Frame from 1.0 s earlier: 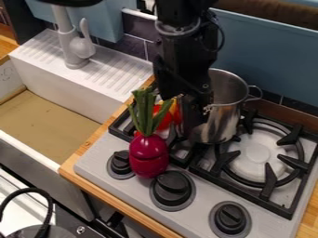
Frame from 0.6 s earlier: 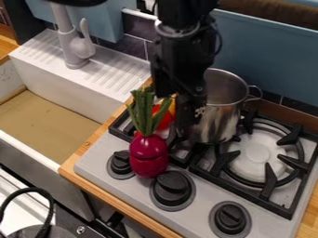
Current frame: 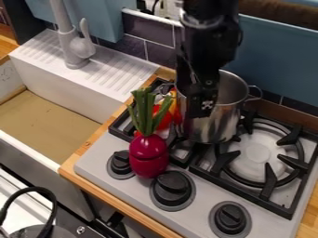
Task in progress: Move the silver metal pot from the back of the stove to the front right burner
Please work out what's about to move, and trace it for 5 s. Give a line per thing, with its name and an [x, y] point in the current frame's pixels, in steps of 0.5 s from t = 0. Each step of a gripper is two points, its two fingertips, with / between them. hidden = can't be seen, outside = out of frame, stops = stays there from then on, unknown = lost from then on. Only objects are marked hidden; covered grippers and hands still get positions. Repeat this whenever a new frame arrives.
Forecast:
silver metal pot: [211, 105] [211, 105] [213, 105] [215, 104] [228, 116] [246, 130] [259, 139] [257, 142] [252, 146] [248, 149] [249, 146]
black robot gripper: [195, 120]/[184, 95] [206, 122]/[200, 98] [208, 129]/[202, 110] [209, 137]/[205, 121] [223, 151]/[217, 139] [240, 173]/[235, 160] [252, 189]/[248, 174] [250, 191]/[246, 177] [244, 194]/[240, 180] [239, 191]/[235, 177] [235, 159]/[231, 148]

